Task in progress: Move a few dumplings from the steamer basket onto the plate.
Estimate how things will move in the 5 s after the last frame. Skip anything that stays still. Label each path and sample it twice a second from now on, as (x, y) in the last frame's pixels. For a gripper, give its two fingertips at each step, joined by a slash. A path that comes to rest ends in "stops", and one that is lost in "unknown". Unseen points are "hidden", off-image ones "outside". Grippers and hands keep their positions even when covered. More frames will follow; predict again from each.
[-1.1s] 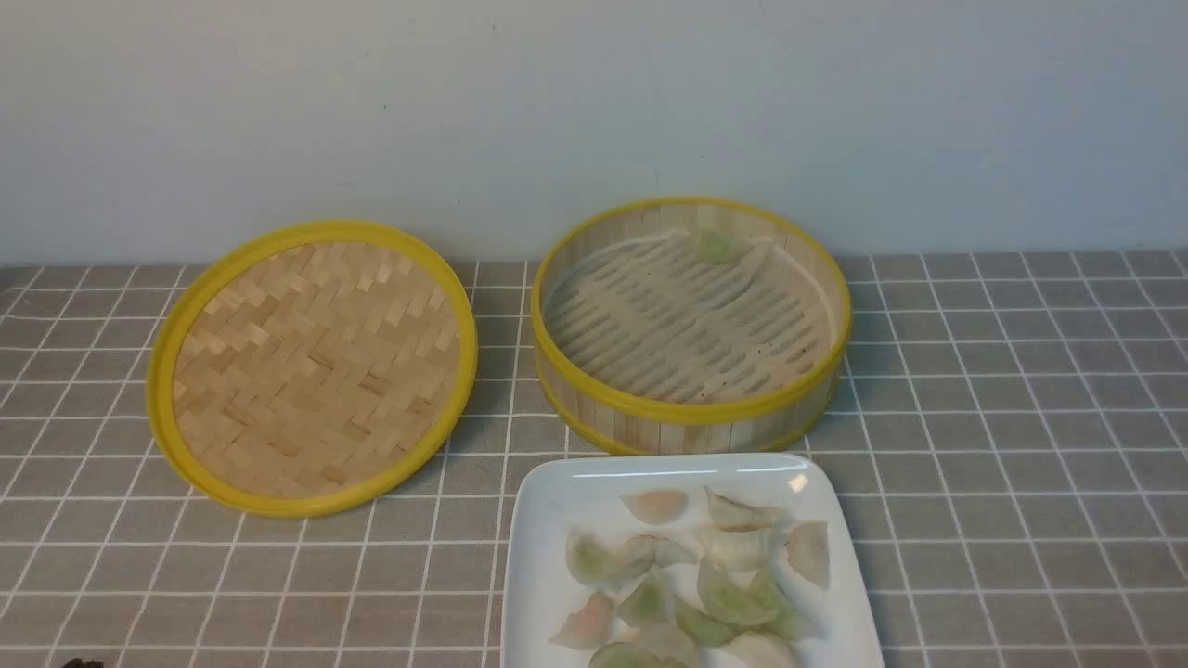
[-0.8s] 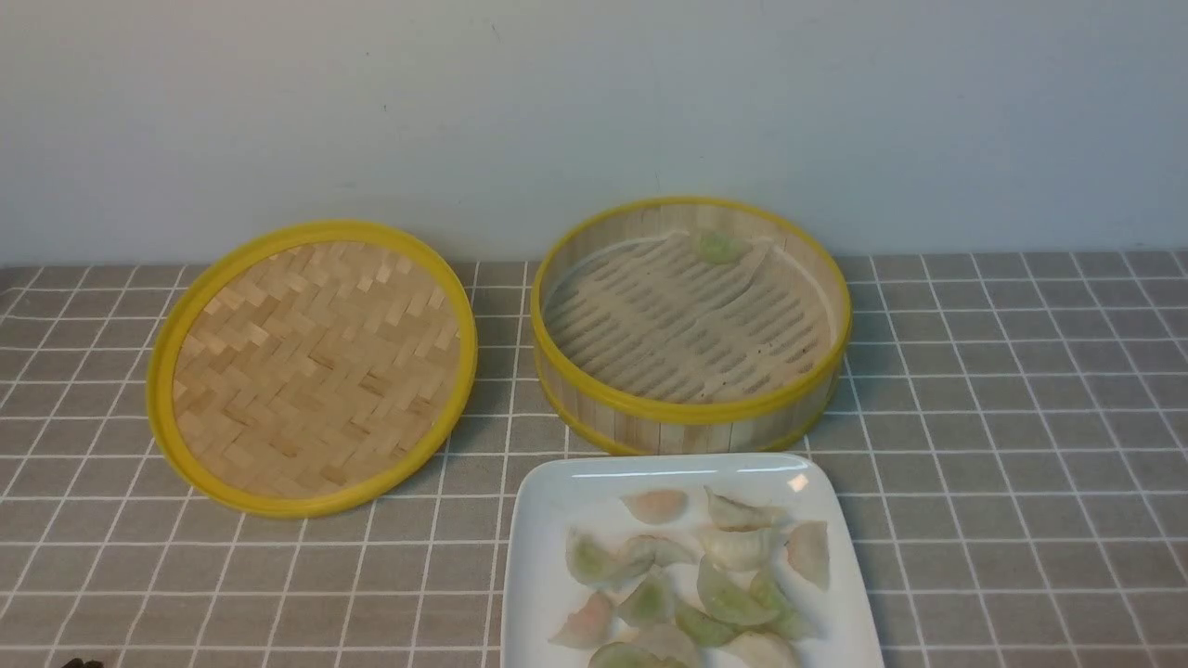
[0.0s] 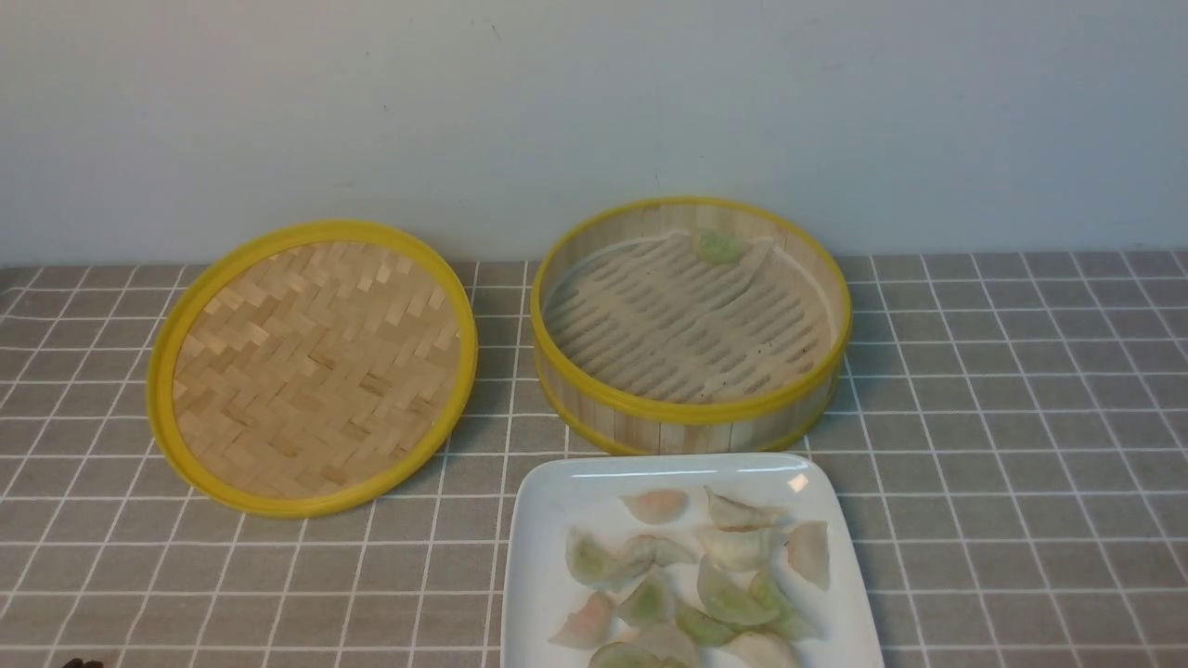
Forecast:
robot's right gripper: outside outside outside outside outside (849, 93)/(849, 92) (734, 198)/(749, 194) (707, 241)/(746, 224) (694, 246)/(733, 229) (699, 279)/(708, 273) (683, 235)/(687, 233)

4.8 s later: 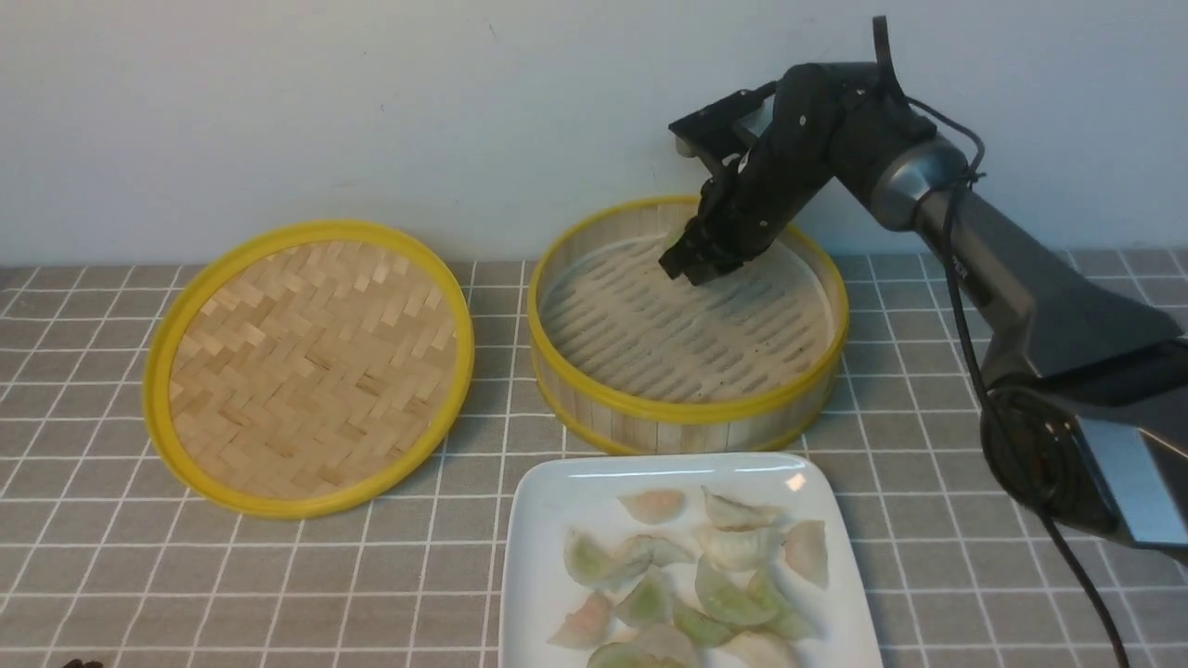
green dumpling: hidden hidden hidden (689, 538) (681, 573) stops
robot's right gripper: (694, 269)/(697, 268) (680, 221)/(684, 220) (718, 278)/(722, 276) (724, 569)/(729, 565) (709, 568)/(750, 534) (1139, 358)/(1140, 358) outside outside outside outside outside

